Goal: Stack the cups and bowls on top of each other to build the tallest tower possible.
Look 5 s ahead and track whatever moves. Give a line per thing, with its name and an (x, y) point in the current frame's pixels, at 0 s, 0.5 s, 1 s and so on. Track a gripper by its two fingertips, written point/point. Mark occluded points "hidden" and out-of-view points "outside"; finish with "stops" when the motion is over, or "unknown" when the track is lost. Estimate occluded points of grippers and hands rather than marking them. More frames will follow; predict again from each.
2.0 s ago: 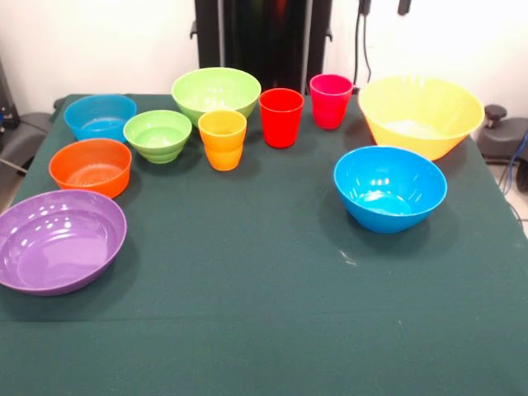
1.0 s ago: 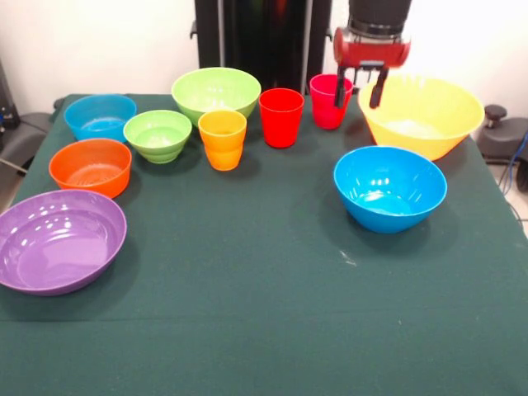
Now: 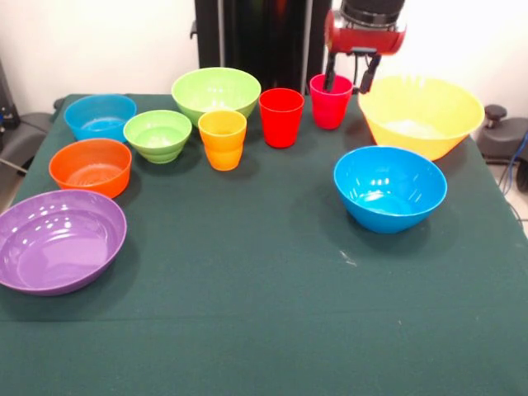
gripper: (364, 88)/(337, 87) (367, 85)/(340, 83) (367, 89)/(339, 87) (360, 93)/(332, 91) (353, 96)/(325, 94) (347, 99)/(318, 97) (332, 103)/(303, 101) (330, 105)/(300, 104) (329, 102)/(299, 101) (317, 89)/(286, 88) (289, 74)/(257, 73)

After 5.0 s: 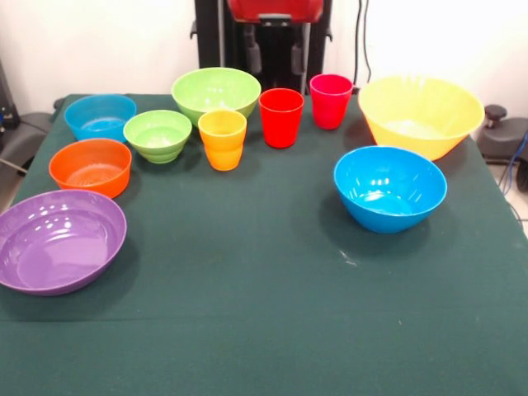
gripper: (288, 74)/(256, 73) (219, 88)/(189, 86) (188, 123)/(159, 121) (194, 156)/(164, 156) (194, 177)/(163, 178) (177, 172)/(145, 172) (152, 138)/(121, 137) (154, 125)/(124, 125) (162, 133)/(133, 133) (167, 145)/(138, 146) (174, 155)/(146, 156)

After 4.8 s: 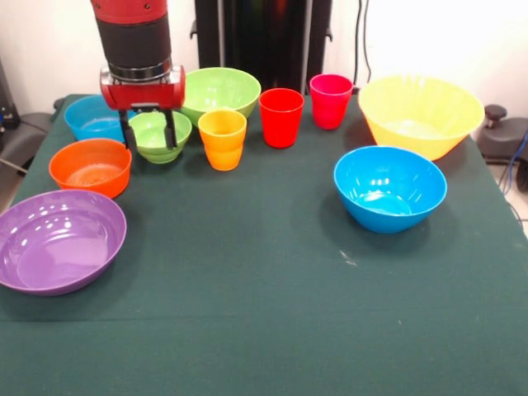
orange bowl: (91, 168) (91, 168) (91, 168) (91, 168) (91, 168) (91, 168) (91, 168) (91, 168) (95, 166) (116, 160) (127, 158)
gripper: (172, 150)/(143, 151) (177, 158)/(149, 159) (178, 158)/(150, 160) (165, 154)/(138, 156) (122, 140)/(93, 139) (105, 136)/(77, 135) (119, 148)/(92, 147) (133, 157)/(106, 157) (161, 172)/(134, 174) (175, 176)/(150, 179) (174, 175)/(149, 178)

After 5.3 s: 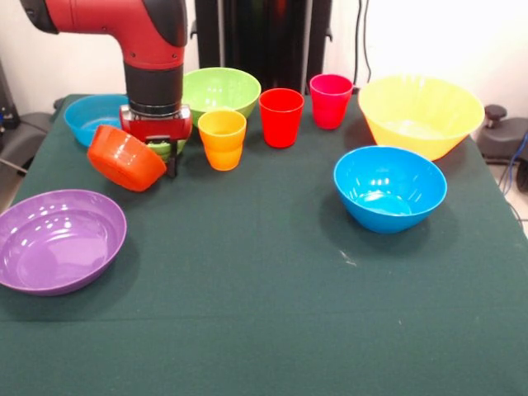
orange bowl: (125, 158) (124, 160) (101, 179) (110, 181) (114, 185) stops
wide purple bowl: (56, 243) (56, 243) (45, 250) (40, 253) stops
gripper: (172, 175)/(147, 177) (169, 174)/(144, 176) (140, 155)/(112, 155) (127, 151)/(95, 150) (159, 163)/(127, 165) (187, 164)/(155, 167) (206, 166)/(177, 170) (205, 165)/(177, 169) (220, 156)/(192, 161) (233, 150)/(205, 155) (239, 150)/(211, 156)

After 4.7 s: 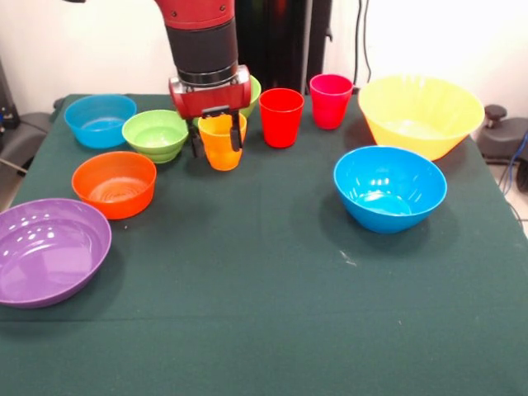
gripper: (237, 150)/(209, 156) (238, 151)/(209, 156) (224, 147)/(195, 152) (191, 142)/(160, 145) (161, 147)/(131, 150) (165, 157)/(136, 161) (179, 165)/(151, 169) (182, 166)/(154, 171) (184, 172)/(156, 177) (180, 176)/(152, 181) (174, 179)/(146, 183)

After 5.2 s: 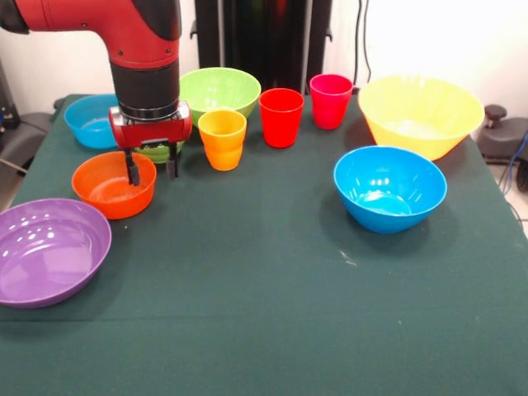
orange bowl: (114, 185) (114, 185) (114, 185) (114, 185) (114, 185) (114, 185) (113, 185) (112, 184) (115, 182) (150, 186) (207, 189)
gripper: (167, 180)/(150, 183) (154, 181)/(154, 181) (154, 180)/(154, 180) (169, 177)/(141, 181) (173, 179)/(145, 183) (177, 183)/(150, 187) (173, 185)/(149, 189) (156, 186)/(156, 186) (156, 185)/(156, 185) (189, 188)/(189, 188) (250, 194)/(250, 194)

